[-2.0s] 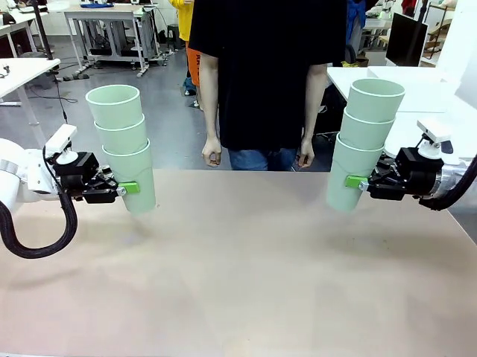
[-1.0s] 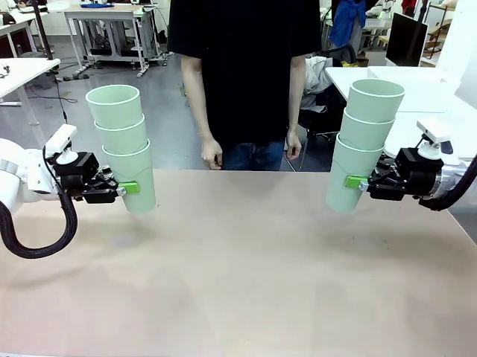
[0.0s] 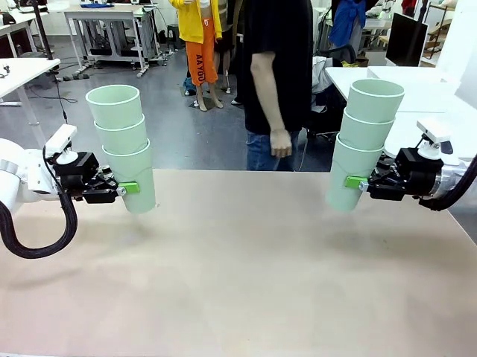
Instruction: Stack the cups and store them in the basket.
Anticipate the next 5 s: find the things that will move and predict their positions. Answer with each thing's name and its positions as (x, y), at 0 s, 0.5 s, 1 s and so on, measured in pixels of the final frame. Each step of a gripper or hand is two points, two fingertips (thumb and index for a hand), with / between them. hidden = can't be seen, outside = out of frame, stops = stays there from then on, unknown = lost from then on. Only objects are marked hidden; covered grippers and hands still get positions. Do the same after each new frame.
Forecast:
white plastic basket: (412, 89) (412, 89) (412, 89) (412, 89) (412, 89) (411, 87) (399, 59) (388, 46) (369, 59) (362, 67) (331, 86)
hand on the left: (290, 153)/(285, 156) (310, 136)/(304, 139) (330, 119)/(323, 122) (379, 92)/(373, 97) (453, 64)/(455, 72) (449, 72)/(457, 81) (444, 50)/(442, 62) (415, 36)/(411, 48) (379, 47)/(382, 56) (362, 57)/(357, 63) (310, 72)/(305, 81)
hand on the right: outside outside outside outside (373, 67)/(368, 78) (375, 63)/(371, 76) outside (370, 21)/(370, 30) (365, 32)/(359, 38) (379, 40)/(373, 46) (370, 58)/(362, 67)

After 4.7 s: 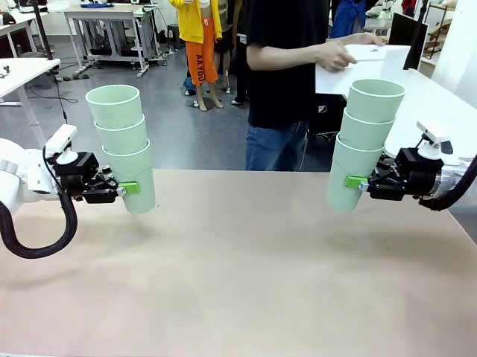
stack of green cups: (362, 142) (362, 142) (362, 142) (362, 142) (362, 142) (362, 142) (362, 142) (362, 142) (362, 142) (362, 142) (365, 127)
white plastic basket: (359, 70) (312, 96) (277, 113) (257, 129) (246, 154) (243, 167) (247, 169) (245, 171) stops
hand on the left: (355, 61)/(347, 66) (280, 80)/(276, 92) (225, 93)/(223, 103) (196, 104)/(193, 110) (182, 119)/(180, 128) (183, 130)/(176, 140) (185, 134)/(178, 142) (182, 135)/(175, 142) (180, 133)/(174, 141) (180, 115)/(175, 124) (181, 117)/(175, 126)
hand on the right: (385, 43)/(379, 49) (360, 68)/(351, 79) (335, 84)/(328, 96) (317, 96)/(312, 112) (309, 112)/(306, 140) (301, 122)/(301, 150) (302, 125)/(311, 150) (300, 127)/(309, 151) (303, 129)/(311, 151) (308, 135)/(310, 161) (309, 139)/(311, 163)
robot's right gripper: (337, 161)/(344, 179) (337, 161)/(344, 179) (337, 161)/(344, 179) (337, 161)/(344, 179) (337, 161)/(344, 179) (337, 161)/(344, 179) (337, 161)/(344, 179) (337, 161)/(344, 179) (337, 161)/(344, 179) (337, 161)/(344, 179) (345, 145)/(352, 165)

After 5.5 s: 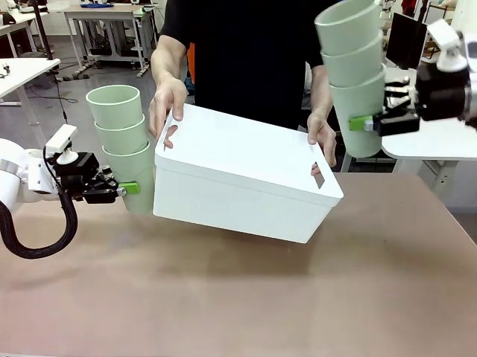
stack of green cups: (355, 75) (290, 80) (257, 120) (256, 151) (255, 183) (257, 187) (259, 193) (261, 199) (261, 199) (265, 199) (266, 200)
white plastic basket: (244, 175) (246, 176) (245, 177) (246, 177) (247, 176) (248, 178) (250, 178) (250, 177) (250, 175) (257, 175) (264, 175)
hand on the left: (178, 119)/(176, 127) (174, 125)/(177, 129) (174, 127)/(177, 131) (175, 129)/(177, 132) (176, 130)/(178, 133) (177, 132)/(180, 135) (179, 134)/(181, 136) (179, 135)/(182, 137) (178, 138)/(181, 140) (181, 144)/(184, 145) (184, 151)/(188, 151)
hand on the right: (312, 142)/(313, 167) (315, 146)/(315, 167) (315, 146)/(316, 170) outside outside outside (319, 150)/(318, 173) (320, 149)/(319, 171) (321, 143)/(322, 165) (326, 134)/(329, 157) (330, 126)/(335, 149)
robot's right gripper: (346, 103)/(346, 123) (302, 104)/(295, 128) (276, 134)/(267, 159) (273, 169)/(266, 193) (271, 189)/(265, 214) (271, 185)/(265, 214) (275, 162)/(267, 191) (304, 115)/(291, 137) (371, 92)/(361, 104) (398, 124)/(393, 136) (394, 121)/(389, 134)

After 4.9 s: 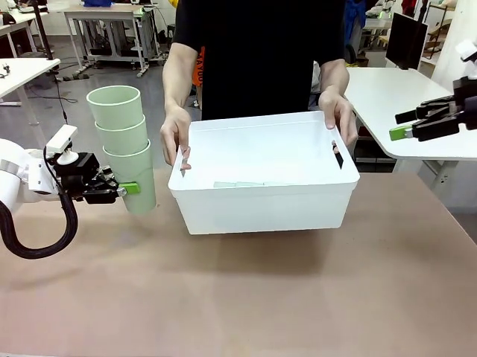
stack of green cups: (124, 147) (124, 147) (124, 147) (124, 147) (124, 147) (110, 96) (158, 102) (207, 107) (239, 115) (245, 124) (248, 135)
stack of green cups: (268, 199) (258, 202) (247, 204) (244, 207) (242, 208) (241, 208) (238, 207) (236, 207) (235, 206) (234, 205) hidden
white plastic basket: (264, 175) (264, 175) (265, 175) (264, 177) (262, 178) (262, 178) (259, 178) (256, 178) stops
hand on the left: (184, 150)/(188, 150) (184, 152)/(187, 153) (183, 154)/(187, 156) (183, 157)/(186, 158) (181, 158)/(185, 159) (180, 157)/(184, 158) (177, 156)/(181, 160) (175, 155)/(178, 162) (172, 154)/(176, 163) stops
hand on the right: (330, 126)/(335, 150) (330, 125)/(335, 146) (330, 123)/(335, 143) (329, 123)/(335, 143) (328, 126)/(332, 144) (328, 125)/(333, 144) (328, 121)/(331, 145) (328, 116)/(329, 145) stops
robot's left gripper: (140, 187)/(151, 166) (140, 187)/(151, 166) (140, 187)/(151, 166) (140, 187)/(151, 166) (140, 188)/(151, 166) (125, 142)/(135, 121) (162, 117)/(165, 97) (203, 133)/(200, 112) (223, 152)/(219, 132) (229, 156)/(225, 137) (232, 165)/(228, 147)

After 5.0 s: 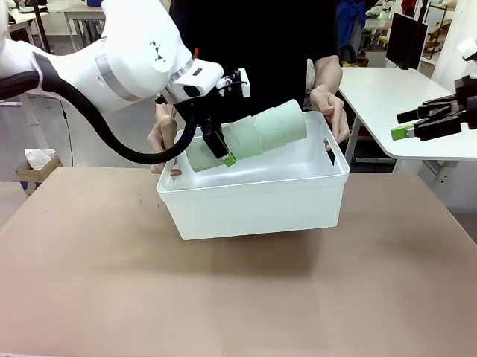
stack of green cups: (248, 135) (252, 150) (253, 156) (249, 163) (246, 171) (243, 178) (241, 167) (239, 162) (241, 162) (241, 159) hidden
white plastic basket: (255, 176) (256, 175) (257, 173) (257, 175) (257, 176) (256, 178) (255, 166) (252, 161) (254, 161) (253, 157) (276, 142)
hand on the left: (171, 151)/(175, 161) (172, 152)/(177, 161) (174, 154)/(178, 162) (174, 153)/(180, 161) (174, 153)/(182, 160) (174, 152)/(183, 159) (173, 130)/(181, 135) (171, 123)/(178, 128) (172, 124)/(180, 129) (172, 120)/(180, 124) (199, 109)/(207, 120)
hand on the right: (328, 113)/(327, 145) (328, 112)/(328, 143) (327, 110)/(327, 141) (327, 113)/(327, 144) (328, 116)/(327, 146) (328, 119)/(327, 148) (332, 117)/(330, 146) (329, 111)/(329, 141) (332, 110)/(331, 140) (332, 106)/(330, 136) (338, 95)/(338, 120)
robot's left gripper: (232, 165)/(228, 147) (235, 176)/(231, 158) (235, 179)/(232, 161) (237, 175)/(233, 154) (237, 152)/(236, 131) (188, 115)/(194, 96) (102, 115)/(120, 97) (72, 141)/(94, 120) stops

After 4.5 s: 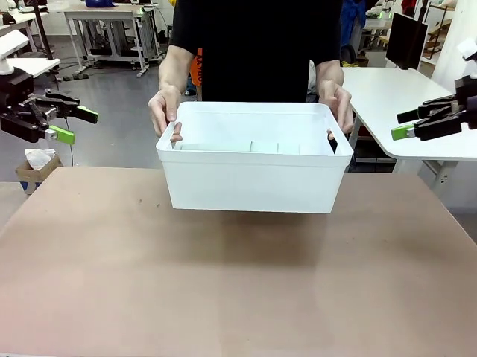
white plastic basket: (253, 157) (276, 142) (307, 123) (344, 101) (378, 81) (398, 71) (402, 73) (405, 79) (410, 83) (412, 87) (413, 90)
hand on the left: (172, 120)/(180, 124) (199, 109)/(207, 120) (247, 102)/(252, 114) (314, 88)/(314, 98) (379, 71)/(374, 79) (414, 65)/(406, 72) (426, 69)/(418, 75) (431, 74)/(423, 80) (437, 80)/(430, 86) (439, 83)/(433, 88) (440, 87)/(434, 92)
hand on the right: (332, 106)/(330, 136) (338, 95)/(338, 120) (350, 77)/(352, 98) (370, 59)/(369, 76) (389, 43)/(386, 56) (395, 38)/(391, 48) (390, 42)/(388, 51) (390, 51)/(387, 59) (395, 54)/(392, 61) outside outside

